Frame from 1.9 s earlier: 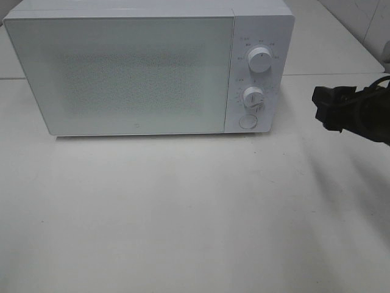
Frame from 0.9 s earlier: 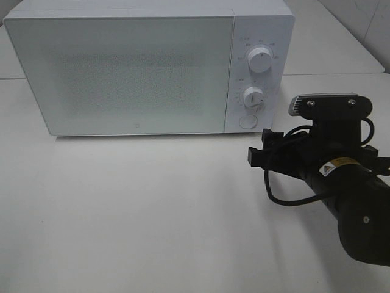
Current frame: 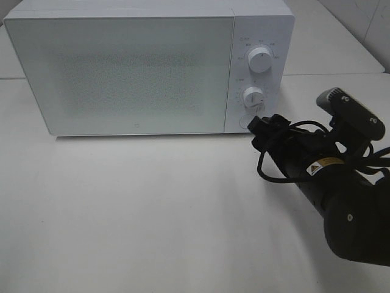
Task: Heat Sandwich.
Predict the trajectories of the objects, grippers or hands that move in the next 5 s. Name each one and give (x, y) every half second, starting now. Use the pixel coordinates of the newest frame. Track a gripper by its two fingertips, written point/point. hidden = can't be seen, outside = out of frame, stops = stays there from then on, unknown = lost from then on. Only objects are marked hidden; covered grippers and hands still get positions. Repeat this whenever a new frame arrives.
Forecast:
white microwave door: (129, 76) (129, 76) (129, 76) (129, 76) (129, 76) (129, 76) (129, 76) (129, 76) (126, 84) (106, 114) (73, 137)
right gripper: (258, 127)/(266, 122) (278, 129)/(278, 122) (273, 129)/(273, 122) (267, 128)/(267, 121) (260, 126)/(260, 120) (251, 125)/(251, 120) (249, 125)/(249, 120) stops

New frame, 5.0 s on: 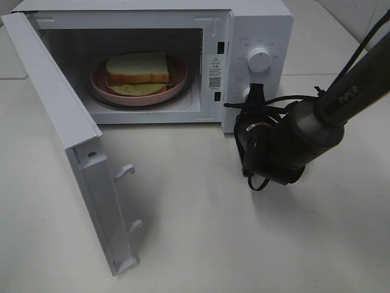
right gripper: (246, 123)/(246, 118) (246, 122)/(246, 117) (245, 126)/(244, 121) (244, 131)/(243, 126) (243, 136)/(241, 131) (225, 150)/(236, 157) (242, 181)/(257, 191) (273, 193)/(295, 194) (290, 195)/(321, 188) (288, 197)/(324, 190) (270, 171)/(301, 154)

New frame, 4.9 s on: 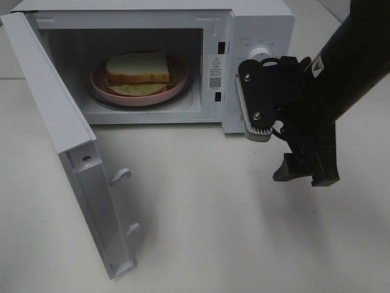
right gripper: (275, 178)/(308, 162) (247, 143)/(273, 125) (206, 125)/(224, 107) (172, 118)/(184, 98) (159, 114)/(168, 95) (147, 111)/(155, 92) (151, 109)/(155, 93) (152, 105)/(155, 94) (154, 102)/(155, 97) (158, 107)/(159, 101) (162, 111)/(164, 105)

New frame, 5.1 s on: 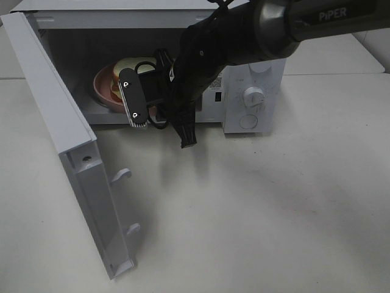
pink plate with sandwich: (144, 85) (142, 89) (161, 106) (199, 116) (240, 134) (283, 146) (337, 137) (388, 127) (389, 128) (389, 131) (389, 140)
right gripper: (163, 112)/(165, 106) (171, 117)/(172, 110) (196, 134)/(199, 127) (239, 145)/(241, 137) (285, 165)/(288, 156) (323, 195)/(321, 185) (379, 182)/(379, 173) outside outside outside (382, 164)/(382, 157)

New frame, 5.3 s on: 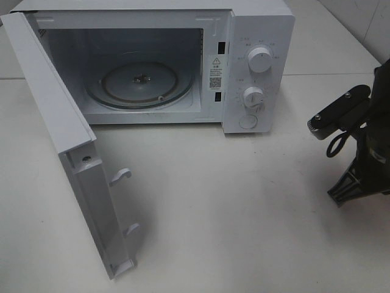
pink plate with sandwich: (389, 150) (389, 170) (389, 183) (389, 189) stops
right gripper: (386, 171)/(386, 164) (387, 191)/(389, 184) (378, 203)/(384, 196) (369, 207)/(380, 199) (361, 203)/(380, 192) (352, 195)/(376, 180) (363, 188)/(382, 179) (369, 183)/(385, 178) outside outside outside

